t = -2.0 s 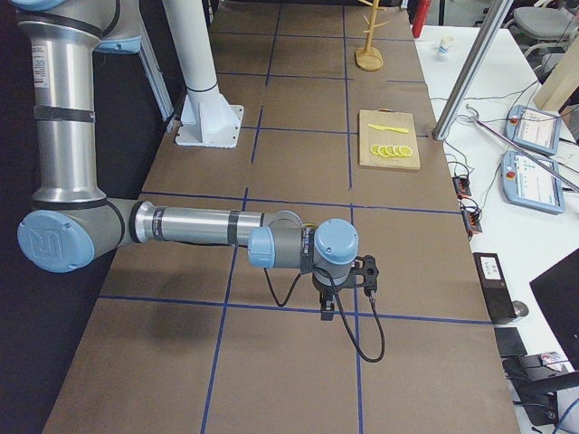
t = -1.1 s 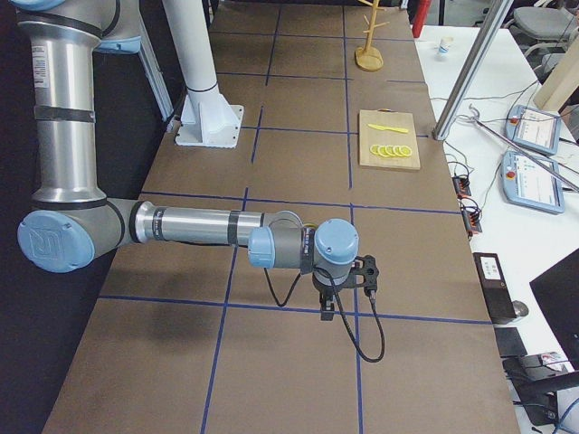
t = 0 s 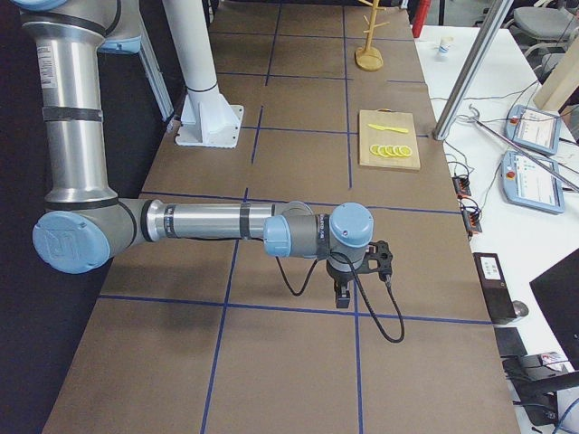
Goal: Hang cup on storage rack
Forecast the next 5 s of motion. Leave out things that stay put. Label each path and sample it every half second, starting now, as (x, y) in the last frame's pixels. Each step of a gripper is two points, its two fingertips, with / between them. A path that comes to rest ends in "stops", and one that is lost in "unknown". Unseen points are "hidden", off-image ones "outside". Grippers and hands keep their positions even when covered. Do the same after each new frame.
blue cup with yellow interior: hidden (308, 241) (308, 241) (308, 241) (308, 241) (308, 241) (310, 236) (313, 222) (323, 180) (333, 137) (331, 123)
robot's right gripper: (338, 268)/(340, 300) (330, 236)/(327, 265) (321, 226)/(318, 251) (315, 228)/(312, 252) (314, 231)/(312, 255) (313, 236)/(311, 259) (312, 243)/(311, 253) (314, 230)/(314, 231) (328, 193)/(327, 195) (333, 142)/(333, 143) (331, 119)/(331, 120)

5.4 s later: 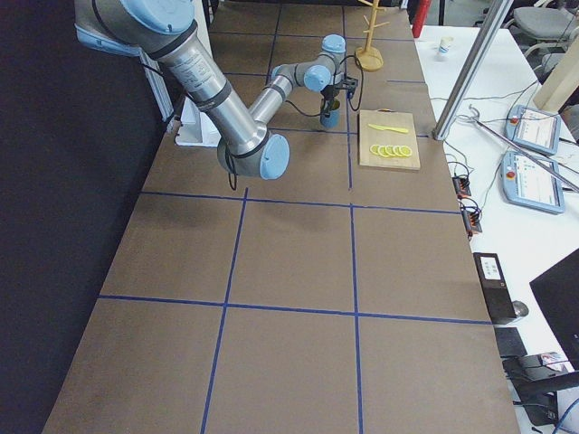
robot's left gripper: outside outside outside outside (336, 5)/(331, 8) (344, 29)/(333, 30) (338, 62)/(323, 63) (321, 94)/(304, 96) (319, 106)/(302, 110) (323, 109)/(307, 115) (323, 112)/(307, 118)
robot's right gripper: (328, 116)/(327, 117) (323, 117)/(323, 117) (321, 115)/(319, 120) (329, 98)/(323, 112) (344, 103)/(337, 121) (358, 130)/(354, 152) (357, 183)/(361, 207) (357, 221)/(364, 248) stops

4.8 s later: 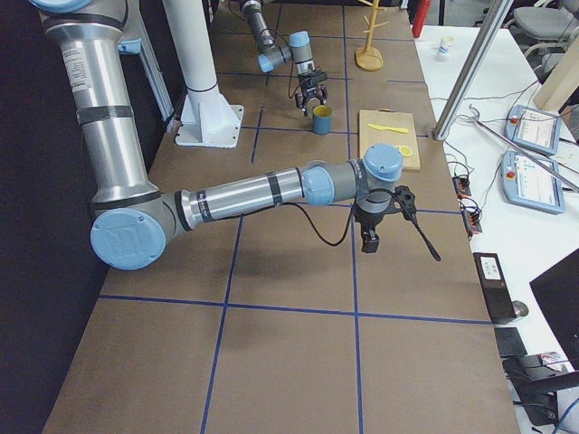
blue cup with yellow interior: (322, 120) (322, 120) (325, 115) (336, 99) (347, 83) (359, 63) (371, 43) (384, 29) (396, 14) (401, 8) (397, 9)
robot's left gripper: (323, 110)/(308, 116) (322, 113)/(307, 119) (317, 117)/(314, 118) (324, 104)/(321, 106) (335, 86)/(333, 87) (347, 68)/(347, 67) (358, 52)/(360, 50) (373, 32)/(376, 28) (394, 13)/(397, 9) stops
robot's right gripper: (358, 222)/(365, 250) (359, 222)/(366, 249) (359, 221)/(366, 248) (360, 226)/(366, 254) (340, 259)/(346, 291) (320, 270)/(323, 304) (318, 270)/(321, 303) (319, 270)/(321, 303) (319, 269)/(322, 301) (321, 264)/(325, 297) (322, 263)/(326, 296)

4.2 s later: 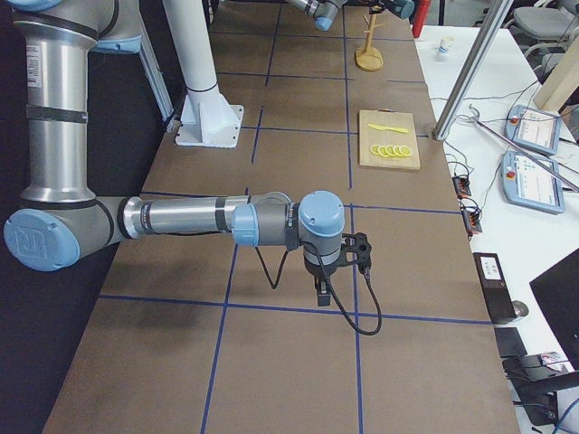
blue cup with yellow interior: (403, 7) (399, 8) (396, 10) (392, 11) (386, 12) (380, 13) (377, 14) (379, 15) stops
robot's left gripper: (396, 12)/(398, 7) (396, 15)/(398, 10) (392, 16)/(394, 11) (387, 15)/(389, 11) (376, 12)/(378, 8) (372, 13)/(374, 8) (370, 17)/(372, 12) (367, 22)/(373, 7) (365, 22)/(373, 3) (356, 16)/outside outside

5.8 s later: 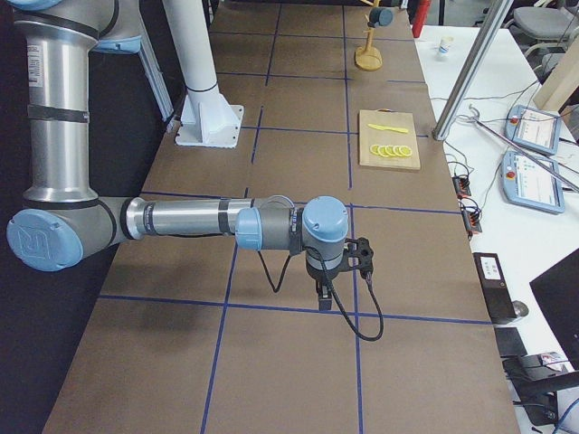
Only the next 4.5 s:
robot's right gripper: (321, 270)/(324, 303) (321, 271)/(324, 303) (321, 271)/(323, 304) (320, 272)/(322, 305) (319, 273)/(321, 306) (315, 277)/(315, 310) stops

